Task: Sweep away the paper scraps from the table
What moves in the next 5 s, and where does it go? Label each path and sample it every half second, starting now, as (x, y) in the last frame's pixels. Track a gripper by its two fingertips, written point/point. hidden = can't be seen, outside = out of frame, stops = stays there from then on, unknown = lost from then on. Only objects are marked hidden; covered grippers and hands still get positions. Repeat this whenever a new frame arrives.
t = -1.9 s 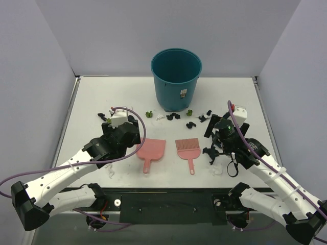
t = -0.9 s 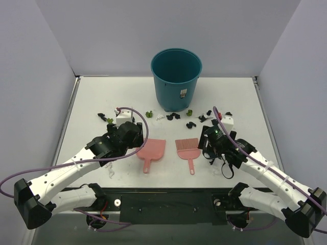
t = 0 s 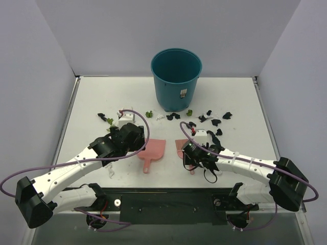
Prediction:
pink hand brush: (189, 152) (189, 152) (185, 142) (181, 137) (177, 139) (169, 136) (157, 121) (148, 113) (144, 113) stops
robot's left gripper: (125, 142)/(142, 142) (124, 142)/(142, 141) (133, 142)/(149, 140) (157, 141)/(168, 137) (166, 142)/(171, 139) (170, 140)/(170, 140) (152, 126)/(152, 126) (144, 121)/(144, 121) (142, 123)/(142, 122) stops
robot's right gripper: (189, 159)/(198, 159) (188, 162)/(191, 162) (190, 156)/(193, 155) (184, 150)/(188, 149) (178, 151)/(181, 150) (175, 151)/(183, 149) (181, 126)/(195, 130) (164, 122)/(170, 127) (159, 121)/(162, 124) (160, 120)/(163, 122) (159, 119)/(161, 121)

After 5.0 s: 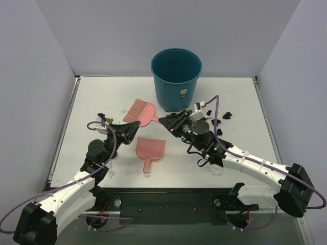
pink hand brush: (143, 113) (155, 118) (182, 124) (197, 128) (203, 130) (209, 132) (215, 134) (226, 140) (229, 151) (215, 156) (204, 153)
pink dustpan: (150, 152) (150, 152) (150, 152) (150, 152) (151, 151) (151, 151) (152, 150) (164, 149) (182, 164) (189, 173) (191, 170)
large jagged black paper scrap: hidden (212, 154) (212, 154) (212, 154) (212, 154) (212, 154) (212, 154) (212, 154) (211, 154) (205, 154) (197, 152)
crumpled white paper scrap: (217, 170) (217, 170) (217, 170) (217, 170) (217, 170) (217, 170) (217, 170) (217, 170) (216, 170) (210, 171) (200, 170)
robot's left gripper: (140, 122)/(139, 122) (144, 133)/(145, 127) (136, 158)/(147, 156) (136, 165)/(150, 167) (138, 166)/(151, 168) (141, 166)/(150, 167) (143, 165)/(148, 166) (152, 161)/(157, 164) (162, 170)/(166, 174) (169, 179)/(171, 184) (172, 175)/(175, 180)
robot's right gripper: (159, 119)/(161, 121) (167, 119)/(168, 120) (193, 120)/(195, 120) (203, 127)/(205, 128) (206, 128)/(208, 128) (207, 128)/(209, 128) (212, 130)/(214, 130) (230, 131)/(232, 131) (229, 143)/(230, 143) (214, 147)/(216, 147) (203, 149)/(205, 148)

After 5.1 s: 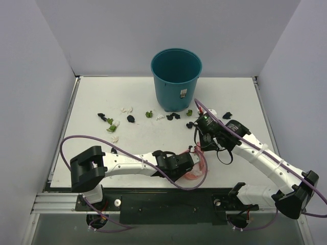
pink hand brush: (201, 152) (207, 143) (229, 132) (222, 132) (207, 140) (199, 143) (200, 139) (204, 139) (206, 142) (208, 141) (209, 138)
pink dustpan: (191, 167) (191, 164) (190, 163) (189, 162) (190, 159) (191, 155) (190, 152) (187, 146) (185, 139) (184, 136) (184, 136)
crumpled white paper scrap: (197, 169) (197, 163) (196, 162) (195, 161) (194, 161) (192, 159) (192, 155) (192, 151) (190, 144) (189, 141) (189, 141)
long black paper scrap: hidden (215, 139) (215, 139) (215, 139) (205, 147) (197, 152) (195, 150) (195, 145) (195, 140) stops
robot's left gripper: (172, 173)/(175, 178) (171, 172)/(174, 177) (169, 171)/(173, 175) (168, 169)/(172, 173) (170, 165)/(174, 169) (171, 163)/(174, 168) (171, 161)/(174, 165) (172, 157)/(175, 160) (171, 154)/(175, 158) (170, 150)/(174, 154) (170, 150)/(175, 154)
robot's right gripper: (202, 148)/(204, 147) (209, 139)/(211, 139) (228, 123)/(230, 123) (218, 123)/(220, 123) (205, 133)/(207, 132) (196, 138)/(198, 137) (199, 132)/(201, 132) (205, 130)/(207, 130) (208, 135)/(210, 135) (211, 136)/(212, 136) (212, 132)/(214, 132)

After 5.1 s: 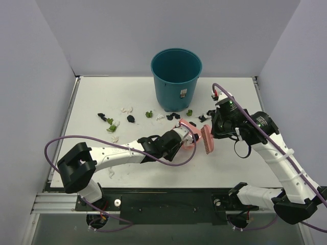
pink hand brush: (209, 137) (224, 125) (225, 133) (223, 136) (224, 135) (225, 134) (226, 133) (231, 129) (239, 122) (241, 114) (233, 111)
pink dustpan: (184, 136) (183, 133) (165, 116) (152, 74) (156, 58) (161, 52) (165, 47) (163, 41) (156, 50) (154, 95) (162, 135)
crumpled white paper scrap: (189, 141) (185, 138) (169, 120) (157, 79) hidden hidden hidden hidden hidden hidden hidden
long black paper scrap: (195, 138) (191, 134) (174, 116) (162, 74) hidden hidden hidden hidden hidden hidden hidden
robot's left gripper: (170, 150)/(174, 154) (167, 149)/(171, 153) (147, 138)/(152, 140) (138, 97)/(144, 100) (141, 70)/(146, 73) (147, 65)/(150, 69) (149, 58)/(150, 62) (145, 54)/(148, 58) (139, 66)/(145, 70) (138, 123)/(144, 126) (143, 151)/(147, 155)
robot's right gripper: (212, 132)/(214, 132) (232, 121)/(234, 121) (227, 127)/(229, 127) (225, 129)/(227, 130) (227, 130)/(229, 130) (229, 130)/(231, 130) (229, 130)/(231, 130) (232, 127)/(234, 127) (241, 115)/(243, 115) (243, 106)/(245, 106) (231, 102)/(233, 102)

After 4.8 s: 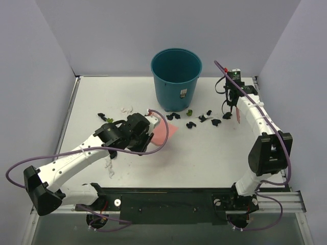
pink hand brush: (238, 111) (225, 111) (213, 112) (197, 118) (192, 126) (198, 124) (211, 124) (198, 125) (189, 127) (189, 121) (200, 120)
pink dustpan: (160, 131) (165, 143) (170, 145) (177, 140) (178, 139) (176, 142) (176, 143) (175, 142) (176, 139) (175, 130) (172, 125)
crumpled black paper scrap: (227, 116) (221, 116) (211, 119) (196, 126) (186, 137) (185, 140) (185, 141) (182, 142) (179, 140) (179, 133) (176, 128)
crumpled black paper scrap: (216, 122) (216, 122) (213, 124) (205, 132) (204, 134) (204, 134) (203, 134) (193, 135) (181, 137) (180, 130) (178, 125)
pointed black paper scrap: (203, 118) (203, 118) (193, 117) (189, 121) hidden hidden hidden hidden hidden hidden hidden
tiny black paper scrap: (209, 112) (209, 112) (200, 113) (192, 122) hidden hidden hidden hidden hidden hidden hidden
robot's left gripper: (141, 147)/(146, 151) (148, 155)/(152, 159) (153, 154)/(157, 157) (159, 147)/(163, 151) (160, 147)/(163, 151) (159, 149)/(162, 153) (158, 150)/(162, 154) (158, 150)/(161, 154) (159, 147)/(162, 151) (159, 142)/(163, 145) (155, 140)/(159, 143)
robot's right gripper: (236, 103)/(237, 103) (220, 103)/(222, 102) (208, 108)/(209, 107) (196, 115)/(197, 114) (191, 123)/(192, 122) (200, 117)/(201, 116) (209, 119)/(211, 118) (188, 117)/(189, 117) (186, 120)/(188, 120) (193, 114)/(194, 114) (206, 111)/(208, 111)

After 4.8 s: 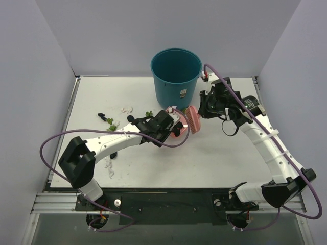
pink hand brush: (194, 119) (212, 122) (213, 132) (215, 135) (216, 136) (215, 137) (215, 136) (212, 133) (203, 127) (175, 118) (153, 110)
pink dustpan: (173, 125) (171, 124) (171, 101) (161, 68) (156, 48) (161, 48) (165, 50) (160, 39) (153, 36) (131, 60) (123, 80)
crumpled black paper scrap: (177, 129) (173, 126) (173, 104) (166, 75) (152, 56) hidden hidden hidden hidden hidden hidden
crumpled black paper scrap: (179, 126) (175, 123) (175, 100) (168, 71) (160, 43) hidden hidden hidden hidden hidden hidden
pointed black paper scrap: hidden hidden hidden (152, 48) (159, 49) hidden hidden hidden hidden hidden hidden
robot's left gripper: (157, 139)/(161, 142) (151, 138)/(156, 142) (151, 119)/(156, 123) (144, 86)/(150, 89) (140, 68)/(145, 72) (145, 63)/(147, 67) (146, 61)/(148, 65) (146, 57)/(148, 61) (137, 56)/(143, 60) (121, 83)/(128, 84) (119, 106)/(125, 106)
robot's right gripper: (199, 112)/(201, 112) (216, 116)/(218, 116) (217, 125)/(219, 125) (219, 129)/(221, 129) (220, 130)/(222, 130) (220, 131)/(221, 131) (219, 131)/(221, 131) (219, 130)/(221, 130) (210, 122)/(212, 122) (185, 115)/(187, 115) (156, 106)/(157, 107)

